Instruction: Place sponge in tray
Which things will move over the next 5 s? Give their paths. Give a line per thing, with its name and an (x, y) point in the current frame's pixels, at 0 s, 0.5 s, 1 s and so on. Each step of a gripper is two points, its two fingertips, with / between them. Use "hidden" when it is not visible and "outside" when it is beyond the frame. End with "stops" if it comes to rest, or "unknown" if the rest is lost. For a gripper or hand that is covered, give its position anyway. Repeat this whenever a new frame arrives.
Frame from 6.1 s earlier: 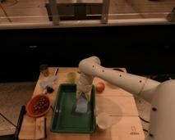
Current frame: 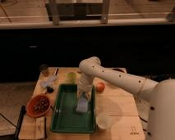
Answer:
robot's right gripper: (82, 101)/(80, 100) (82, 101)/(80, 100) (87, 102)/(76, 99) (91, 102)/(72, 97) stops

